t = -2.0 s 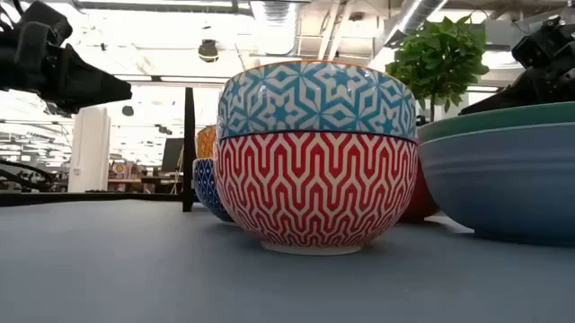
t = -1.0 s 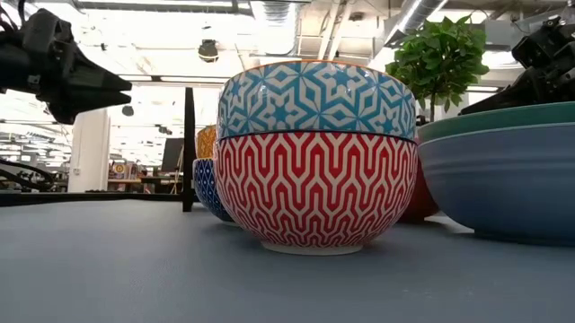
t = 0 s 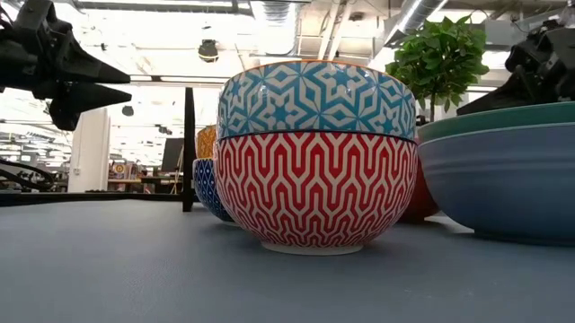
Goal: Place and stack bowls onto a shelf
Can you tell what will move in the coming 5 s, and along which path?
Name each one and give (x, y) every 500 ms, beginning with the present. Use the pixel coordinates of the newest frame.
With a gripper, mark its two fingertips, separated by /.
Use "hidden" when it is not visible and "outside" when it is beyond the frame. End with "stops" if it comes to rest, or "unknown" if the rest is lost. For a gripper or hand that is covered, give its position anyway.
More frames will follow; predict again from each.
pink bowl: hidden hidden hidden hidden hidden hidden hidden hidden hidden (388, 151) (379, 123)
plain red bowl: (399, 184) (399, 184) (399, 184) (399, 184) (399, 184) (399, 184) (399, 184) (399, 184) (398, 184) (389, 182) (380, 181)
robot's left gripper: (130, 92)/(128, 78) (130, 90)/(128, 74) (131, 41)/(126, 18) outside outside outside outside (150, 9)/outside (153, 14)/outside (153, 14)/outside (152, 18)/(152, 0)
robot's right gripper: (454, 116)/(452, 123) (447, 109)/(447, 117) (437, 48)/(438, 57) (439, 68)/(441, 73) (416, 113)/(426, 122) (405, 136)/(416, 141) (400, 157)/(412, 160) (399, 162)/(409, 164) (405, 163)/(405, 163) (387, 141)/(388, 141) (393, 129)/(394, 129)

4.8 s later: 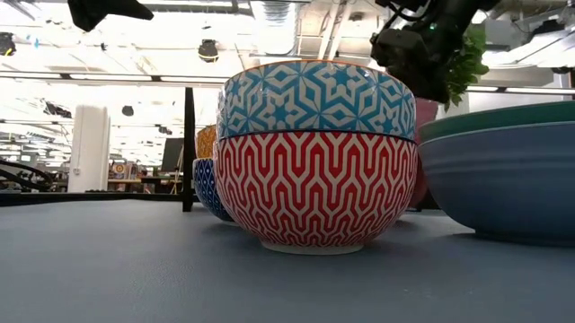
pink bowl: (383, 133) (374, 111) hidden hidden hidden hidden hidden hidden hidden hidden hidden
plain red bowl: (381, 179) (379, 182) (379, 182) (379, 182) (379, 182) (379, 182) (379, 182) (379, 182) (379, 182) (379, 182) (381, 166)
robot's right gripper: (386, 125)/(386, 126) (377, 114)/(378, 115) (334, 96)/(335, 97) (335, 121)/(336, 122) (354, 149)/(355, 149) (355, 156)/(357, 157) (348, 153)/(357, 154) (342, 127)/(351, 130) (370, 112)/(375, 116) (393, 151)/(400, 153) (405, 177)/(412, 178)

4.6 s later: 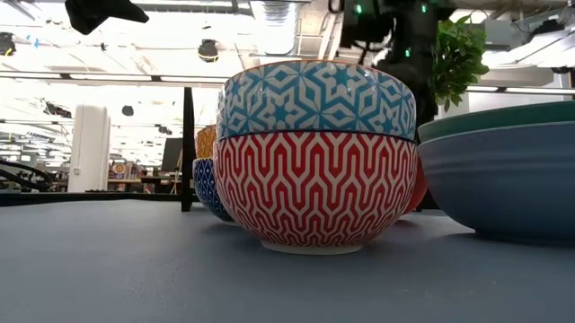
plain red bowl: (379, 182) (381, 162) (383, 141) (366, 98) (343, 84) hidden hidden hidden hidden hidden hidden
robot's right gripper: (395, 158)/(402, 160) (407, 177)/(412, 178) (410, 169)/(410, 169) (376, 98)/(377, 99) (353, 97)/(353, 98) (355, 134)/(355, 134) (352, 134)/(355, 135) (348, 127)/(351, 129) (340, 115)/(340, 115) (340, 129)/(340, 129) (344, 125)/(344, 125)

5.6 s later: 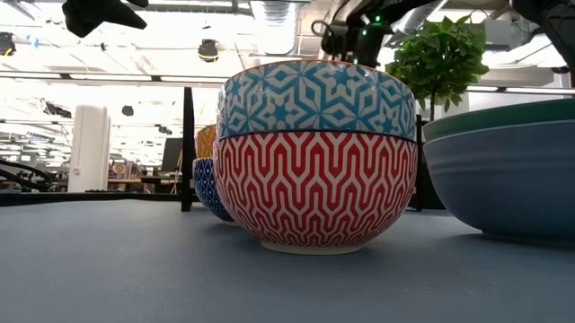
green bowl: (537, 158) (537, 158) (537, 158) (537, 158) (537, 158) (537, 158) (537, 158) (537, 158) (529, 150) (510, 106) hidden
plain blue bowl: (537, 181) (537, 181) (537, 181) (537, 181) (537, 181) (537, 181) (537, 181) (537, 181) (528, 183) (510, 187) (501, 188)
robot's right gripper: (345, 125)/(345, 125) (345, 135)/(345, 135) (338, 123)/(338, 123) (372, 83)/(373, 83) (445, 47)/(445, 47) (466, 78)/(466, 80) (492, 124)/(490, 136) (504, 161)/(496, 168) (495, 157)/(494, 158) (478, 121)/(478, 121) (457, 86)/(457, 87)

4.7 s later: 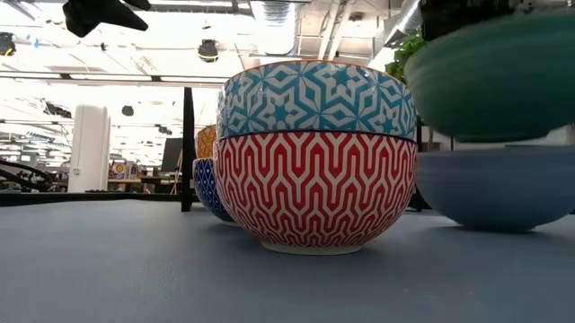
robot's right gripper: (475, 103)/(475, 104) (397, 70)/(398, 71) (353, 95)/(354, 95) (350, 131)/(351, 131) (356, 135)/(357, 136) (353, 132)/(358, 134) (358, 121)/(359, 122) (362, 128)/(364, 129) (383, 103)/(385, 104) (460, 117)/(463, 119) (481, 171)/(489, 176)

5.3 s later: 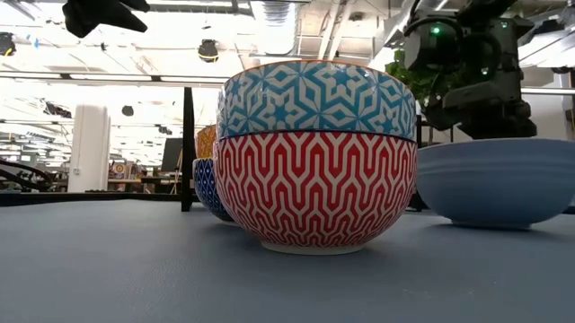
plain blue bowl: (497, 181) (428, 94) (367, 65) (346, 83) hidden hidden hidden hidden hidden hidden hidden
robot's right gripper: (493, 184)/(498, 186) (446, 130)/(446, 131) (380, 75)/(380, 76) (360, 106)/(361, 106) (357, 123)/(358, 124) (355, 130)/(359, 132) (350, 88)/(355, 92) (318, 60)/(321, 66) (293, 124)/(296, 128) (275, 134)/(279, 140) (262, 136)/(266, 142)

